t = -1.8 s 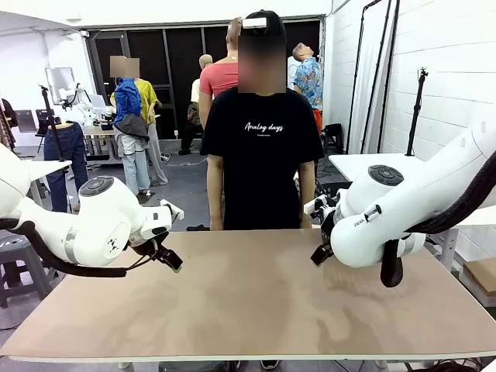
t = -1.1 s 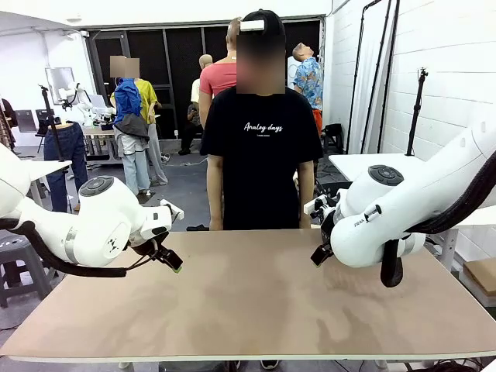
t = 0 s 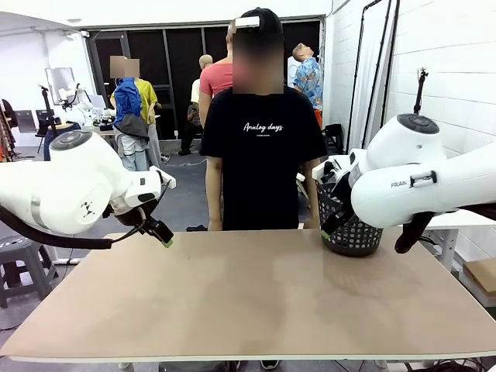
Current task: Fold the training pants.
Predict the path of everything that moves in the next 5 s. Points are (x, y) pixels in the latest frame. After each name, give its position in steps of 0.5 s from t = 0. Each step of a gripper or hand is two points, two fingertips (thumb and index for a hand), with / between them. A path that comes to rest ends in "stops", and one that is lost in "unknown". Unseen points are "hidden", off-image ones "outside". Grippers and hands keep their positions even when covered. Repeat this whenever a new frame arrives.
gray training pants: (353, 223) (353, 223) (353, 223) (353, 223) (353, 223) (353, 216) (353, 207) (360, 158) (329, 81) (261, 130) (223, 206)
hand on the left: (220, 240)/(216, 250) (219, 239)/(215, 248) (218, 238)/(213, 247) (218, 237)/(214, 247) (218, 236)/(214, 246) (219, 236)/(215, 246) (220, 236)/(216, 246) (220, 237)/(216, 247) (225, 200)/(224, 208) (226, 153)/(231, 151) (221, 125)/(227, 121)
hand on the right: (305, 230)/(312, 241) (300, 229)/(306, 240) (295, 229)/(300, 240) (319, 172)/(323, 179) (354, 198)/(361, 203) (363, 191)/(371, 195) (366, 169)/(375, 173) (381, 99)/(387, 103) outside outside (235, 121)/(229, 129)
robot's left gripper: (169, 245)/(146, 232) (166, 227)/(142, 212) (165, 220)/(141, 205) stops
robot's right gripper: (346, 219)/(325, 235) (350, 200)/(329, 217) (352, 194)/(330, 211) stops

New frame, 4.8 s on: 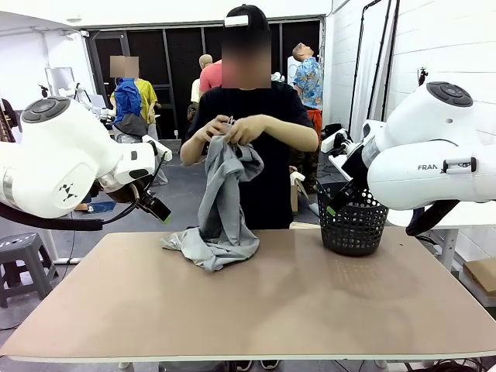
gray training pants: (217, 209) (231, 200) (235, 192) (236, 202) (235, 201) (234, 200) (233, 200) (229, 208) (229, 211) (236, 217) (246, 228)
hand on the left: (223, 131)/(232, 120) (219, 117)/(220, 122) (209, 99)/(212, 105) (249, 95)/(254, 104) (237, 99)/(242, 107) (224, 104)/(230, 111) (212, 108)/(218, 115) (203, 144)/(201, 150) (219, 157)/(217, 165) (223, 178)/(220, 184) (222, 176)/(218, 183)
hand on the right: (231, 131)/(226, 140) (241, 106)/(234, 112) (267, 133)/(263, 141) (263, 111)/(257, 110) (273, 126)/(267, 129) (282, 141)/(276, 149) (291, 156)/(285, 168) (270, 160)/(273, 165) (279, 175)/(277, 183) (282, 187)/(286, 194) (283, 178)/(286, 185)

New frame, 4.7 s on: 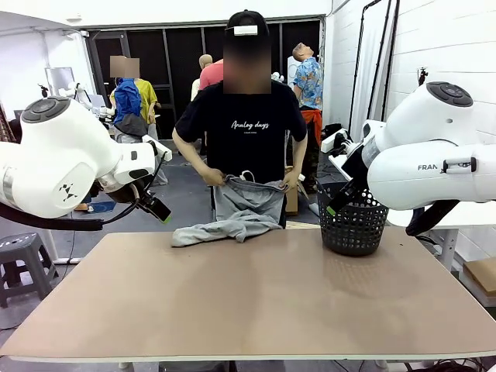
gray training pants: (239, 215) (250, 236) (251, 260) (250, 190) (250, 120) (256, 145) (262, 169) (265, 179) (267, 178) (266, 176) (261, 171)
hand on the left: (225, 177)/(222, 184) (221, 175)/(216, 181) (215, 190)/(212, 195) (199, 101)/(198, 107) (183, 12)/(184, 19) (202, 40)/(202, 47) (222, 69)/(220, 75) (233, 82)/(231, 88) (236, 85)/(235, 91) (235, 86)/(237, 92) (230, 81)/(237, 88)
hand on the right: (281, 184)/(284, 191) (285, 174)/(288, 181) (281, 195)/(284, 202) (289, 104)/(290, 111) (297, 12)/(295, 20) (288, 38)/(284, 49) (279, 64)/(273, 77) (272, 76)/(263, 89) (268, 77)/(259, 88) stops

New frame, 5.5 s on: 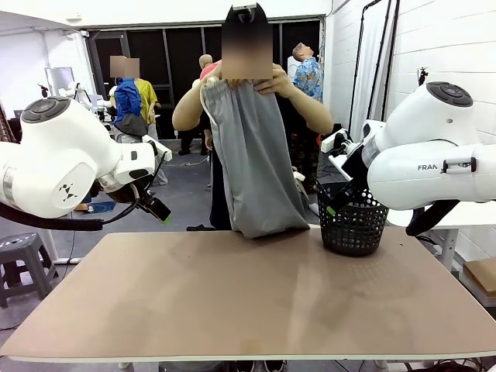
gray training pants: (257, 167) (250, 158) (242, 148) (230, 140) (236, 148) (243, 155) (238, 163) (232, 168) (219, 162) (210, 158) (213, 161)
hand on the left: (226, 77)/(236, 84) (237, 60)/(244, 69) (242, 42)/(246, 53) (228, 29)/(232, 40) (234, 44)/(240, 56) (241, 60)/(247, 72) (226, 78)/(231, 91) (214, 89)/(216, 103) (211, 72)/(208, 87) (200, 63)/(198, 79) (202, 73)/(203, 88)
hand on the right: (263, 74)/(254, 88) (268, 143)/(268, 153) (269, 202)/(274, 210) (263, 207)/(258, 216) (268, 139)/(260, 148) (274, 71)/(262, 79) (253, 82)/(243, 89) (239, 105)/(229, 112) (250, 174)/(242, 183) (258, 215)/(250, 225) (275, 216)/(276, 226)

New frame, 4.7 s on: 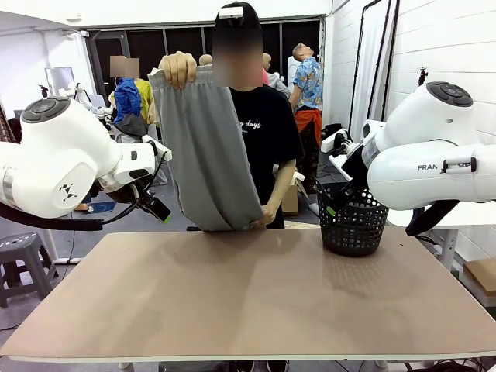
gray training pants: (209, 157) (215, 164) (227, 167) (234, 164) (238, 170) (241, 177) (245, 185) stops
hand on the left: (191, 65)/(191, 81) (208, 78)/(210, 93) (229, 85)/(232, 102) (235, 83)/(237, 99) (240, 94)/(241, 110) (244, 108)/(245, 124) (248, 122)/(250, 139) (248, 124)/(250, 141) (248, 125)/(250, 142) stops
hand on the right: (259, 215)/(251, 225) (286, 216)/(292, 226) (308, 224)/(313, 228) (313, 223)/(318, 229) (314, 222)/(319, 229) (314, 222)/(319, 229) (314, 222)/(319, 229) (314, 221)/(318, 229) stops
robot's left gripper: (166, 220)/(142, 205) (166, 220)/(142, 205) (166, 220)/(142, 205) (166, 220)/(142, 205) (166, 220)/(142, 205) (166, 220)/(142, 205) (166, 220)/(142, 205) (153, 223)/(138, 199) (149, 219)/(149, 190) (148, 220)/(147, 191) (160, 230)/(168, 203)
robot's right gripper: (352, 194)/(330, 211) (352, 194)/(330, 211) (352, 194)/(330, 211) (352, 194)/(330, 211) (352, 194)/(330, 211) (352, 194)/(330, 211) (352, 194)/(330, 211) (352, 186)/(339, 210) (349, 186)/(351, 213) (349, 187)/(350, 213) (326, 195)/(332, 220)

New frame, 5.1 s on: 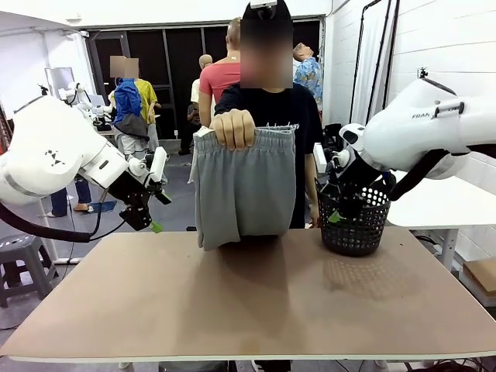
hand on the left: (248, 129)/(250, 146) (251, 131)/(253, 148) (252, 133)/(254, 149) (253, 135)/(255, 151) (254, 135)/(255, 151) (254, 136)/(256, 152) (255, 137)/(257, 153) (256, 137)/(258, 153) stops
robot's left gripper: (161, 230)/(170, 204) (180, 217)/(185, 191) (198, 210)/(201, 184) (203, 208)/(204, 182) (206, 208)/(206, 183) (214, 208)/(214, 184) (220, 208)/(220, 184) (228, 204)/(226, 181) (230, 195)/(227, 172) (233, 192)/(228, 171) (236, 185)/(233, 170)
robot's right gripper: (324, 195)/(330, 220) (310, 190)/(316, 215) (294, 185)/(299, 209) (288, 188)/(295, 211) (287, 186)/(295, 209) (280, 187)/(289, 210) (274, 185)/(282, 208) (269, 178)/(278, 201) (266, 174)/(277, 197) (265, 170)/(275, 193) (262, 175)/(268, 190)

